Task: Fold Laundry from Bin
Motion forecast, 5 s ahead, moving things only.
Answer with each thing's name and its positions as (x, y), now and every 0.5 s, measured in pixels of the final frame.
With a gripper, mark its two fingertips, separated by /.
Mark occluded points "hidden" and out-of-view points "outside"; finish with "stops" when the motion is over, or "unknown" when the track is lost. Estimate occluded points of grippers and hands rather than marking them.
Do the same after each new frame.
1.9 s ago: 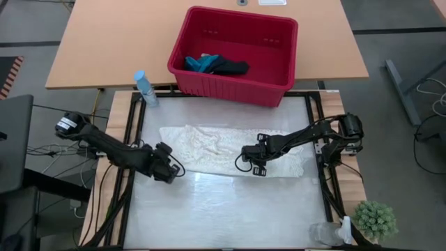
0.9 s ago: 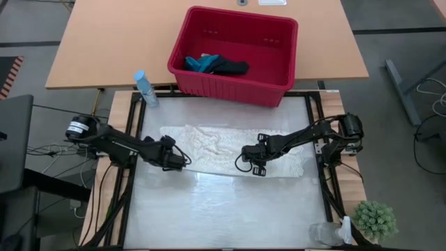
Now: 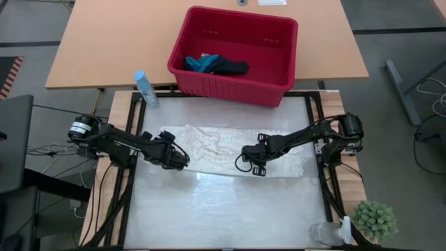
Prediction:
robot's left gripper: (160, 141)/(162, 143) (183, 144)/(185, 146) (172, 155)/(172, 155) (172, 153)/(172, 153) (173, 153)/(173, 153) (173, 153)/(173, 153) (174, 154)/(174, 154) (174, 154)/(174, 154) (174, 154)/(174, 154) (174, 153)/(174, 153) (178, 155)/(178, 155)
robot's right gripper: (256, 159)/(257, 154) (256, 160)/(257, 155) (253, 161)/(253, 155) (210, 140)/(212, 135) (188, 132)/(192, 121) (186, 133)/(189, 123) (189, 131)/(192, 122) (191, 132)/(191, 131) (192, 128)/(192, 128) (197, 123)/(198, 123) (200, 120)/(200, 119)

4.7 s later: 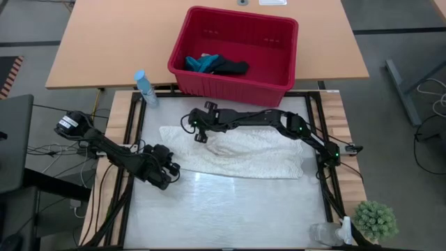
robot's left gripper: (174, 154)/(174, 154) (179, 154)/(179, 154) (174, 153)/(174, 153) (173, 152)/(173, 152) (177, 151)/(177, 151) (174, 146)/(176, 149) (179, 139)/(182, 145) (185, 134)/(187, 141) (185, 134)/(186, 138) (184, 133)/(184, 133) (183, 133)/(183, 133)
robot's right gripper: (200, 120)/(200, 120) (201, 120)/(201, 120) (201, 121)/(201, 121) (195, 127)/(195, 127) (186, 136)/(187, 136) (187, 136)/(187, 135) (187, 136)/(187, 135) (187, 136)/(187, 136) (186, 138)/(186, 138) (193, 141)/(193, 137) (201, 167)/(198, 161)

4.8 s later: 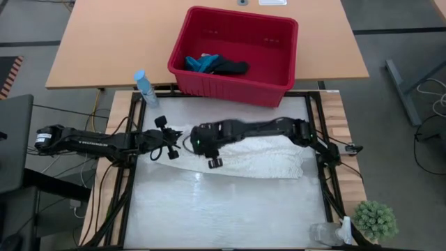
robot's right gripper: (204, 156)/(203, 149) (199, 162)/(196, 157) (198, 157)/(196, 151) (197, 155)/(195, 151) (199, 152)/(199, 152) (201, 146)/(201, 145) (206, 145)/(206, 145) (201, 142)/(201, 142) (202, 136)/(203, 135) (204, 144)/(204, 144) (202, 143)/(202, 143)

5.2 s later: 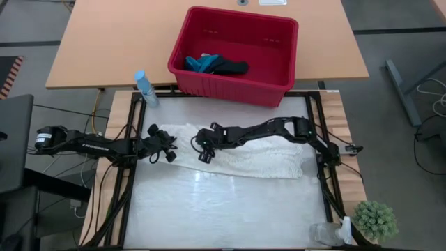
robot's left gripper: (177, 137)/(177, 137) (179, 139)/(179, 139) (179, 139)/(179, 139) (179, 139)/(179, 139) (179, 139)/(179, 139) (179, 139)/(179, 139) (179, 140)/(179, 140) (181, 140)/(181, 140) (182, 142)/(182, 142) (183, 141)/(183, 141) (181, 152)/(181, 152)

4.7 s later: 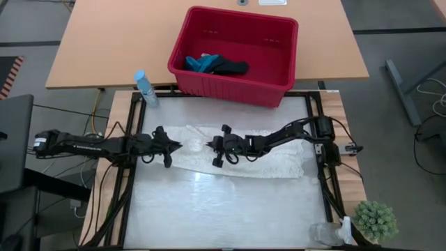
robot's left gripper: (183, 144)/(183, 144) (179, 152)/(179, 152) (178, 155)/(178, 155) (178, 157)/(178, 157) (174, 159)/(175, 165) (173, 157)/(175, 163) (172, 150)/(174, 156) (182, 142)/(185, 148) (184, 145)/(186, 148) (181, 145)/(181, 145) (183, 142)/(183, 142)
robot's right gripper: (206, 144)/(206, 144) (208, 150)/(208, 150) (210, 161)/(210, 161) (210, 167)/(210, 162) (212, 167)/(212, 162) (212, 164)/(211, 159) (208, 159)/(208, 154) stops

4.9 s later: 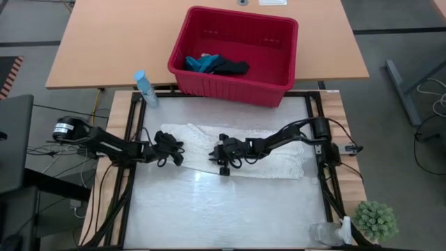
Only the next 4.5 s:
robot's left gripper: (183, 143)/(183, 143) (182, 135)/(182, 135) (196, 138)/(196, 138) (223, 163)/(223, 163) (229, 150)/(229, 150) (227, 152)/(227, 152) (221, 140)/(222, 141) (205, 138)/(206, 142) (193, 139)/(196, 143) (192, 151)/(194, 154)
robot's right gripper: (209, 159)/(209, 155) (232, 150)/(233, 146) (279, 158)/(282, 155) (278, 160)/(282, 157) (278, 162)/(282, 159) (295, 156)/(300, 155) (298, 148)/(306, 147) (288, 141)/(295, 141) (285, 145)/(291, 145) (277, 144)/(282, 143)

